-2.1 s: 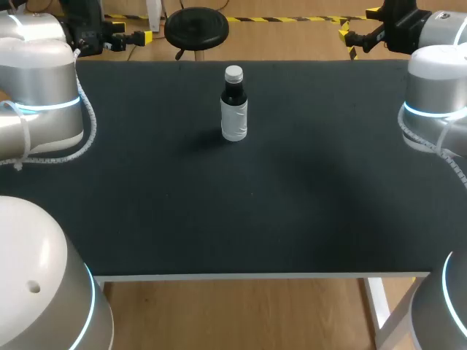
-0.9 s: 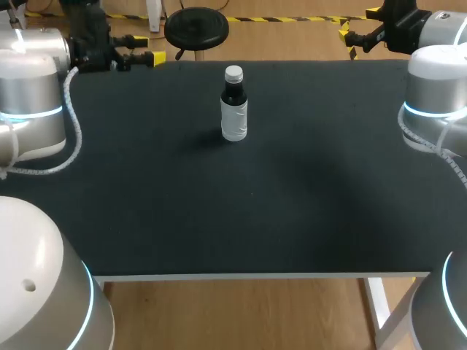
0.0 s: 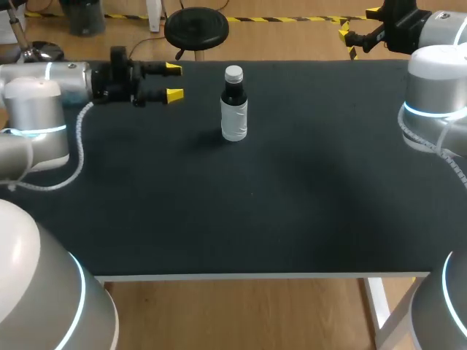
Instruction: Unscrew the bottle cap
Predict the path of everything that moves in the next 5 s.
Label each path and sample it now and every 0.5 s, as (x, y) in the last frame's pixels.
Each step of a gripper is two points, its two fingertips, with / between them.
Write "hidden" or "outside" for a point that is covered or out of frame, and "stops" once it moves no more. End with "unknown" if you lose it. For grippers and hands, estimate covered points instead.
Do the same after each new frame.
robot's left gripper: (180, 69)/(182, 89) (199, 73)/(198, 94) (215, 75)/(211, 95) (226, 74)/(221, 94) (237, 74)/(229, 94) (242, 77)/(234, 97) (245, 78)/(238, 94) (242, 79)/(238, 88) (238, 78)/(234, 87) stops

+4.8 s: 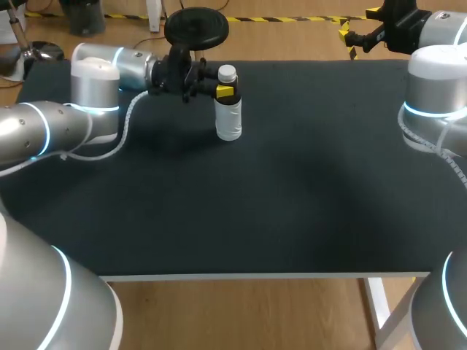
robot's right gripper: (339, 33)/(362, 15) (339, 33)/(362, 15) (322, 34)/(344, 15) (283, 47)/(303, 31) (250, 61)/(271, 45) (225, 73)/(245, 57) (212, 78)/(232, 62) (209, 79)/(229, 63) (208, 75)/(228, 59) (204, 74)/(227, 59) (210, 71)/(222, 63)

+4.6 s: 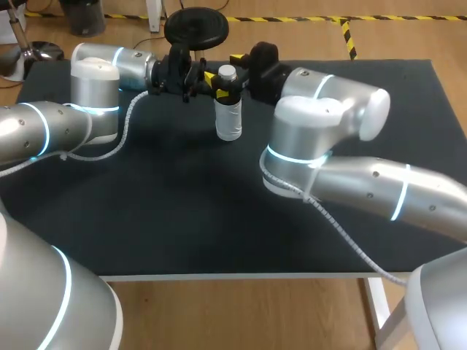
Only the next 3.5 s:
white bottle cap: (227, 73) (226, 73) (225, 74) (226, 73) (228, 70) (232, 62) (235, 54) (237, 49)
robot's right gripper: (204, 75)/(227, 59) (211, 70)/(221, 64) (209, 72)/(218, 65) (214, 73)/(218, 65) (215, 78)/(213, 69) (219, 79)/(213, 71) (221, 74)/(212, 65) (253, 54)/(245, 45)

